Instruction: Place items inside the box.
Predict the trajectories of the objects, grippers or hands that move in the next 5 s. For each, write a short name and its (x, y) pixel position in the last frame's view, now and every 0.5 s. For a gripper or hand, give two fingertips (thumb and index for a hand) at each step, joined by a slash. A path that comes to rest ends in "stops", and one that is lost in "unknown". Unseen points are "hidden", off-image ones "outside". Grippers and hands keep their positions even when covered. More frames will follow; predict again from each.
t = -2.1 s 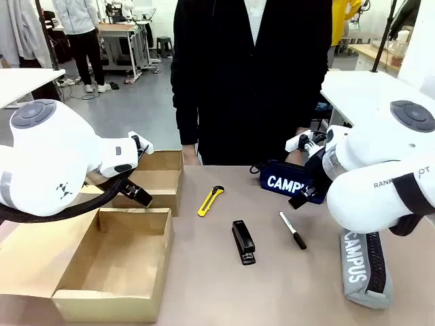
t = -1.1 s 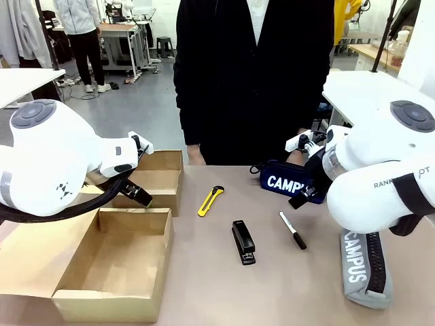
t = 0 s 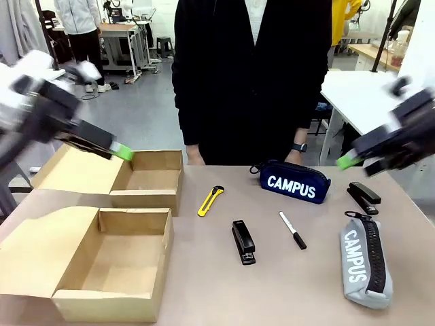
black stapler: (364, 198) (364, 198) (364, 198) (364, 198) (364, 198) (362, 198) (324, 159) (253, 140) (191, 146) (142, 174) (141, 176)
hand on the left: (205, 167)/(198, 177) (205, 167)/(198, 177) (205, 167)/(199, 177) (205, 167)/(199, 177) (204, 167)/(198, 175) (203, 165)/(198, 174) (234, 145)/(233, 155) (245, 132)/(245, 145) (191, 150)/(189, 157) (162, 175)/(148, 178) (198, 164)/(187, 166)
hand on the right: (284, 165)/(289, 175) (284, 165)/(289, 175) (285, 165)/(289, 175) (290, 153)/(288, 159) (349, 183)/(370, 187) (368, 206)/(381, 211) (324, 166)/(333, 172) (263, 138)/(267, 147) (259, 136)/(262, 146) (279, 159)/(286, 166) (290, 163)/(296, 171)
robot's left gripper: (134, 160)/(117, 157) outside outside outside outside stops
robot's right gripper: (361, 176)/(334, 170) outside outside outside outside outside outside outside (406, 210)/(373, 192) (400, 219)/(361, 207) (403, 257)/(360, 247)

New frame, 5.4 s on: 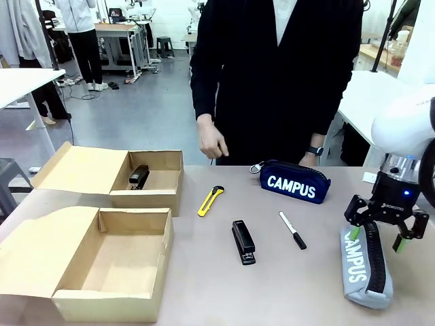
yellow utility knife: (211, 201) (211, 201) (211, 201) (211, 201) (211, 201) (211, 201) (208, 196) (171, 155) (158, 179) hidden hidden
grey pencil case: (366, 262) (366, 262) (366, 262) (367, 262) (395, 237) (411, 215) (387, 209) (336, 203) (245, 202) (194, 219) (143, 236)
hand on the left: (227, 155)/(219, 156) (203, 163)/(197, 169) (194, 167)/(188, 175) (200, 165)/(194, 173) (213, 168)/(205, 180) (218, 189)/(206, 204) (213, 190)/(201, 209) (175, 155)/(160, 160) (160, 175)/(154, 187) (175, 171)/(169, 182) (191, 167)/(185, 177)
hand on the right: (298, 166)/(304, 175) (289, 165)/(294, 174) (285, 166)/(291, 175) (285, 167)/(291, 175) (290, 166)/(296, 175) (294, 165)/(299, 174) (294, 165)/(299, 174) (290, 164)/(295, 173) outside outside outside
robot's right gripper: (395, 252)/(353, 240) (372, 250)/(369, 249) (377, 253)/(363, 249) (374, 252)/(369, 250) (396, 235)/(394, 235) (428, 198)/(425, 195) (407, 202)/(403, 199) (342, 195)/(337, 192) (271, 188)/(267, 185) (181, 239)/(175, 236) (185, 236)/(179, 232)

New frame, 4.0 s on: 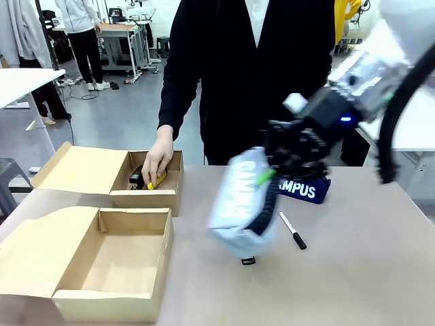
navy pencil case: (294, 181) (294, 181) (294, 181) (294, 181) (294, 181) (294, 181) (294, 181) (294, 181) (294, 181) (293, 180) (280, 152)
grey pencil case: (245, 202) (194, 219) (143, 236) (97, 253) (94, 270) (93, 264) (94, 261) (94, 258) (97, 255) (106, 253) (109, 260)
hand on the left: (160, 175)/(154, 187) (175, 171)/(169, 182) (191, 167)/(185, 177) outside (192, 166)/(187, 175) (193, 166)/(188, 175) (200, 166)/(194, 175) (207, 166)/(201, 175) (213, 166)/(207, 175) (215, 165)/(208, 175) (229, 151)/(227, 159)
hand on the right: outside outside outside (275, 165)/(281, 174) (277, 164)/(282, 173) (281, 164)/(286, 173) (284, 159)/(289, 167) (286, 155)/(292, 162) (290, 155)/(297, 161) (296, 175)/(304, 180) (291, 147)/(300, 154)
robot's right gripper: (271, 188)/(267, 185) (181, 239)/(175, 236) (185, 236)/(179, 232) (120, 226)/(114, 223) (106, 252)/(100, 251) (104, 242)/(98, 241) (109, 242)/(103, 241) (109, 241)/(103, 240) (105, 233)/(99, 232) (113, 231)/(108, 230) (119, 247)/(114, 246)

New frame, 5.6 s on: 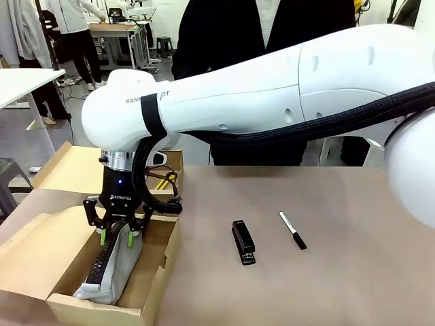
hand on the left: outside outside outside (167, 161)/(148, 162) (163, 170)/(146, 171) (185, 134)/(169, 140) (191, 161)/(183, 169) outside outside outside outside
hand on the right: outside outside outside (294, 166)/(300, 175) outside outside (276, 166)/(281, 175) (277, 166)/(282, 175) (278, 166)/(284, 175) (279, 166)/(285, 175) (279, 178)/(287, 188)
robot's right gripper: (127, 245)/(107, 244) (139, 236)/(99, 232) (137, 232)/(93, 226) (146, 233)/(100, 229) (272, 214)/(223, 215) (310, 230)/(262, 226) (358, 193)/(329, 181) outside (432, 199)/outside outside (434, 197)/outside

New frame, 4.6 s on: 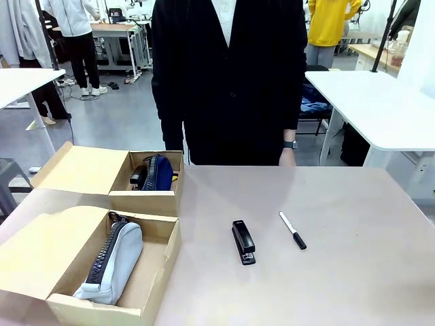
white marker with black cap: (293, 230) (293, 230) (293, 230) (293, 230) (291, 220) (262, 158) (217, 153) (170, 166) (142, 176) (142, 182) (143, 185)
hand on the left: outside outside outside (205, 164)/(199, 174) (206, 162)/(200, 171) (234, 140)/(232, 154) (208, 144)/(205, 158) (165, 156)/(161, 168) (157, 159)/(152, 169) (200, 148)/(195, 155) outside
hand on the right: (279, 166)/(285, 175) (279, 181)/(287, 191) (279, 195)/(289, 206) (279, 210)/(290, 222) (289, 222)/(296, 232) (260, 155)/(263, 160) (266, 146)/(269, 152) (282, 157)/(287, 164) (292, 163)/(298, 171) outside outside
robot's right gripper: outside (424, 194)/(434, 164) (338, 170)/(327, 158) (362, 175)/(349, 162) outside outside (408, 162)/(399, 141) (293, 205)/(272, 208) (292, 208)/(269, 214) (263, 222)/(235, 228) (256, 239)/(228, 245)

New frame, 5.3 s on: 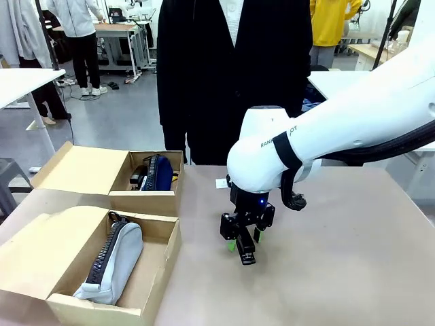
black stapler: (243, 242) (245, 242) (247, 237) (243, 231) (238, 226) (244, 226) (288, 251) (311, 266) (264, 254) (167, 232) (143, 264)
cardboard box with lid: (114, 178) (114, 178) (114, 178) (114, 177) (114, 176) (118, 176) (135, 179) (147, 183) stops
hand on the left: outside outside outside outside outside (115, 122)/(112, 144) (157, 140)/(152, 149) (184, 150)/(178, 156) (186, 147)/(178, 153) outside outside
hand on the right: outside outside outside outside outside (95, 165)/(90, 191) (141, 172)/(143, 185) (171, 182)/(181, 186) (205, 172)/(213, 181) (277, 164)/(281, 173) (282, 168)/(287, 177)
robot's right gripper: (249, 244)/(236, 248) (244, 246)/(242, 247) (251, 240)/(241, 242) (267, 231)/(253, 232) (262, 236)/(247, 238) (248, 224)/(231, 222) (318, 268)/(301, 262) (315, 271)/(298, 265) (287, 258)/(271, 253) (175, 237)/(158, 236) (153, 264)/(138, 267)

